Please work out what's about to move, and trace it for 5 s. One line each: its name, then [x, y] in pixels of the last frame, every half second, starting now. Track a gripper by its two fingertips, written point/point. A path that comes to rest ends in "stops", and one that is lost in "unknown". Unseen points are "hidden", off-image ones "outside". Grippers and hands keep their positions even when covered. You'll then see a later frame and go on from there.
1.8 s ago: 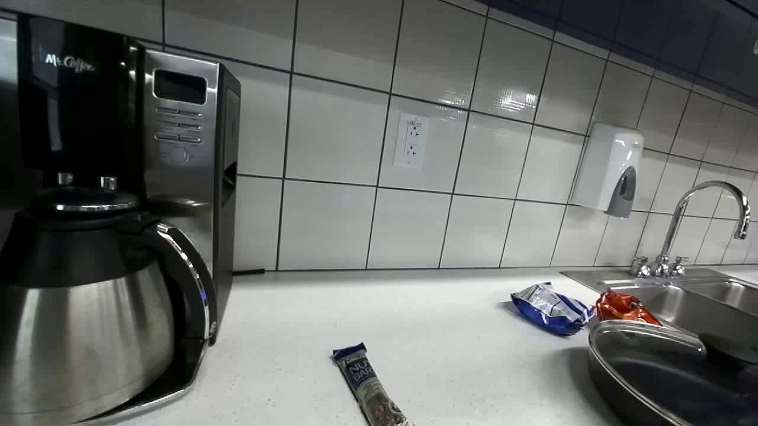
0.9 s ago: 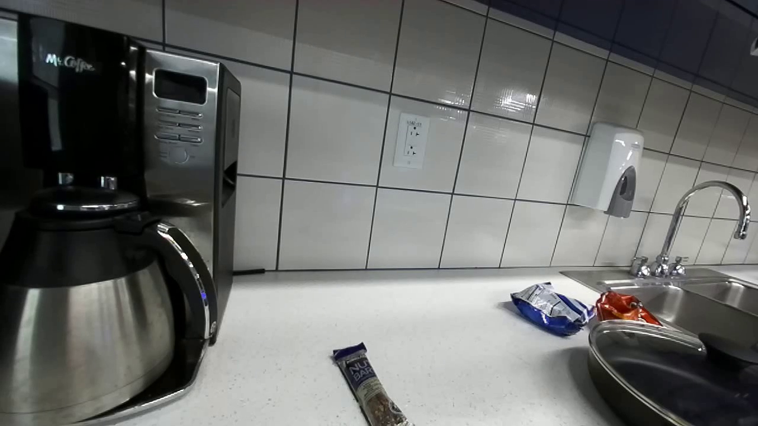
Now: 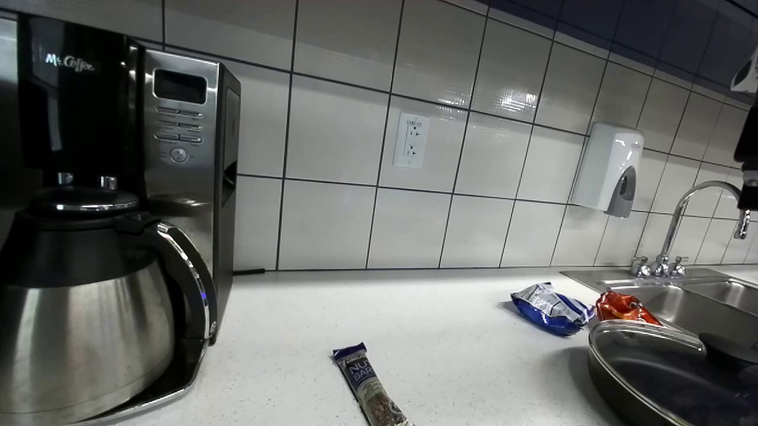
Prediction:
glass pan lid with black knob: [706, 381] [706, 381] [706, 381] [706, 381] [706, 381] [706, 381] [706, 381] [706, 381] [705, 380] [698, 371] [691, 363]
gripper: outside/[755, 214] outside/[730, 251] [757, 288]/[715, 283] [756, 315]/[708, 312] outside/[718, 338] outside/[718, 346] outside/[709, 353] outside/[702, 353] [747, 360]/[705, 357] [743, 358]/[701, 355] [730, 339]/[688, 337]

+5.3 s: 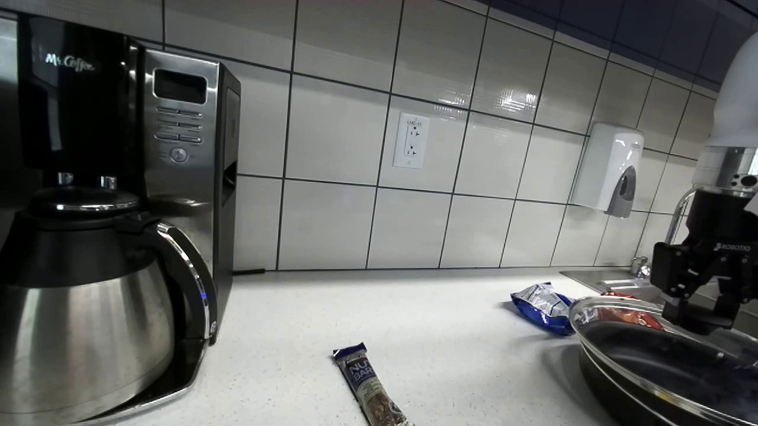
glass pan lid with black knob: [687, 357] [657, 344] [627, 331] [587, 324] [542, 321] [511, 318] [490, 315] [486, 315] [484, 317] [469, 333] [461, 337]
gripper: [714, 323]/[673, 322] [688, 308]/[647, 306] [642, 289]/[604, 289] [591, 285]/[557, 286] [548, 283]/[515, 286] [515, 282]/[483, 286] [500, 280]/[469, 284] [496, 280]/[465, 283] [494, 282]/[462, 285] [483, 304]/[453, 308] [471, 304]/[441, 306]

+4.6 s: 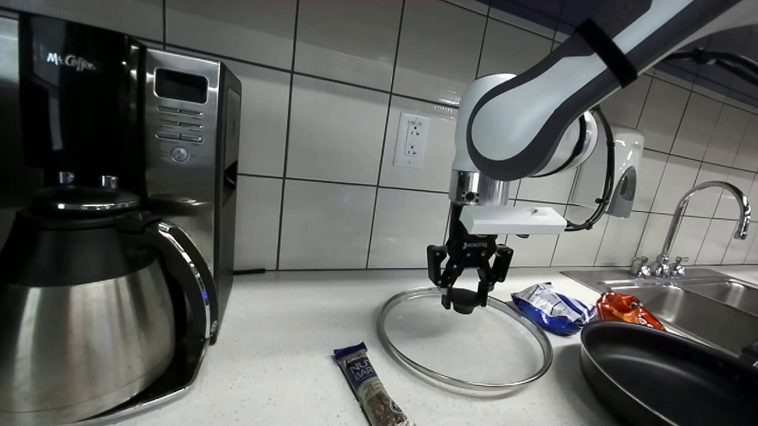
gripper: [478, 304]/[448, 307] [472, 304]/[442, 306] [484, 292]/[440, 293] [479, 283]/[435, 280] [477, 284]/[431, 282] [491, 294]/[443, 291] [522, 310]/[470, 308] [568, 343]/[508, 340] [618, 380]/[546, 376] [639, 424]/[558, 413] outside/[564, 419]

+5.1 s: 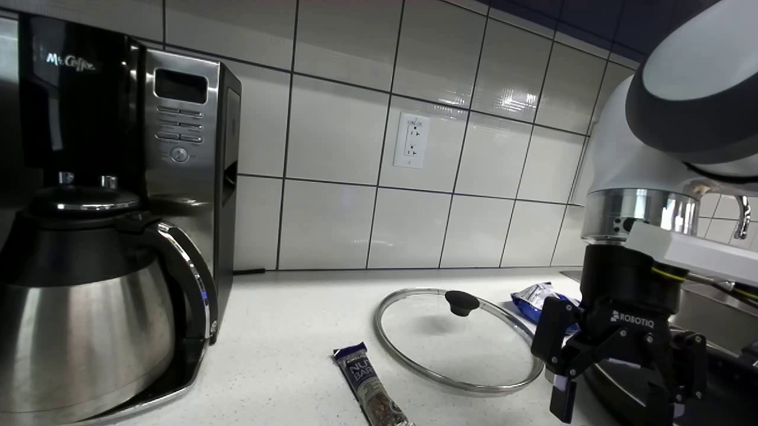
yellow Lay's chip bag: hidden hidden hidden hidden hidden hidden [625, 385] [662, 357] [696, 368] [715, 384] [720, 392]
gripper: outside/[564, 419] outside/[563, 419] outside/[565, 425] outside outside [602, 420]/[602, 420] [616, 341]/[615, 341] [655, 314]/[654, 313] [705, 332]/[704, 332] [748, 356]/[747, 356] [745, 369]/[744, 369]

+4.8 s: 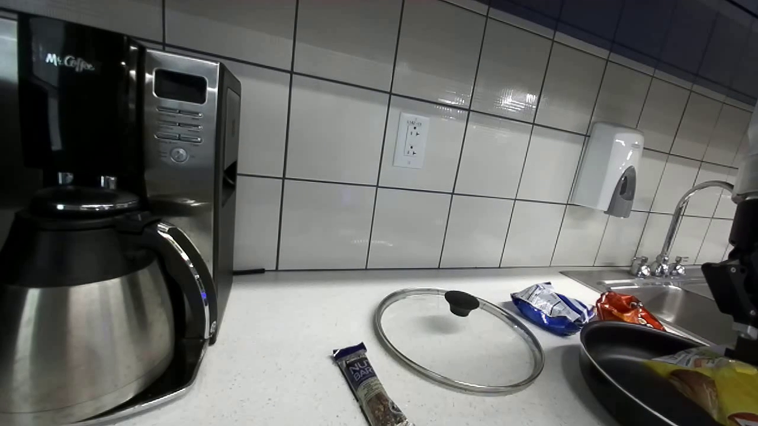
yellow Lay's chip bag: [721, 389] [719, 396] [716, 403] [714, 408] stops
gripper: [750, 364]/[749, 364] [739, 379]/[738, 379] [738, 393]/[737, 393] [739, 401]/[738, 400] [735, 405]/[734, 405] [734, 407]/[734, 407] [736, 407]/[734, 406] [750, 401]/[708, 389] [747, 367]/[681, 347] [733, 335]/[673, 319] [729, 329]/[670, 314]

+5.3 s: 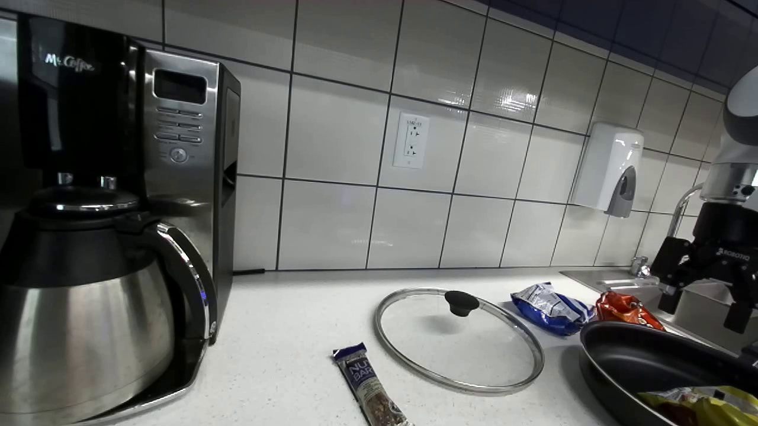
gripper: [728, 329]/[670, 314] [726, 330]/[668, 315] [702, 323]/[644, 307] [653, 314]/[599, 295] [619, 310]/[569, 288] [600, 312]/[553, 288] [590, 313]/[545, 288] [587, 316]/[542, 291] [584, 317]/[543, 294] [568, 314]/[553, 305] [560, 310]/[560, 309]

